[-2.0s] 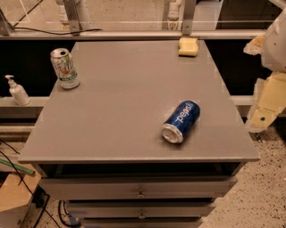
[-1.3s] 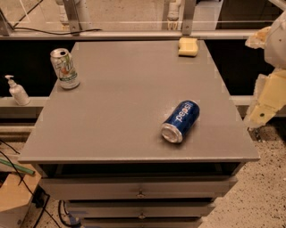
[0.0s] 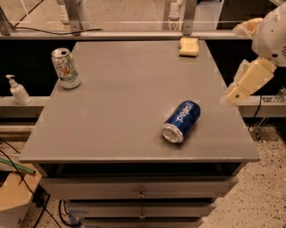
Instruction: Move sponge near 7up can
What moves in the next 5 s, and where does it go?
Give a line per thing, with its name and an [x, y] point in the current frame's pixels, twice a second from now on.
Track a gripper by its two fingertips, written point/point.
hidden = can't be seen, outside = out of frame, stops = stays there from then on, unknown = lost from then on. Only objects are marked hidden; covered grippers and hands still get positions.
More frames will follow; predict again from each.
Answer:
robot gripper: [223, 102]/[234, 30] [215, 93]/[230, 33] [206, 84]/[226, 37] [199, 76]/[221, 39] [194, 72]/[214, 38] [193, 70]/[215, 38] [188, 68]/[212, 38] [184, 60]/[213, 36] [180, 55]/[211, 36] [178, 57]/[204, 39] [177, 57]/[198, 41]

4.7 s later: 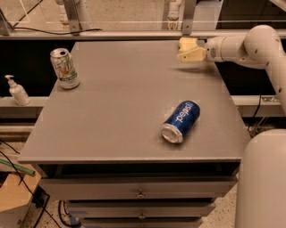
yellow sponge: [188, 47] [188, 47] [186, 47] [184, 47] [178, 41] [171, 35] [170, 36] [153, 43] [133, 53] [113, 64] [102, 72]
robot gripper: [177, 57]/[202, 41] [176, 56]/[197, 42] [178, 55]/[192, 44] [181, 53]/[187, 46] [178, 47]/[182, 41] [174, 42]/[177, 35] [172, 43]/[175, 36] [157, 50]/[159, 42] [140, 59]/[141, 50] [123, 70]/[122, 61] [111, 78]/[111, 68]

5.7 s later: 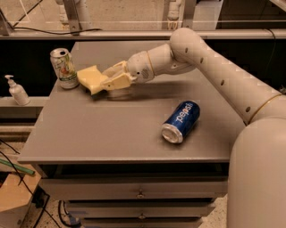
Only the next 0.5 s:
robot gripper: [101, 85]/[101, 76] [103, 93]/[106, 68]

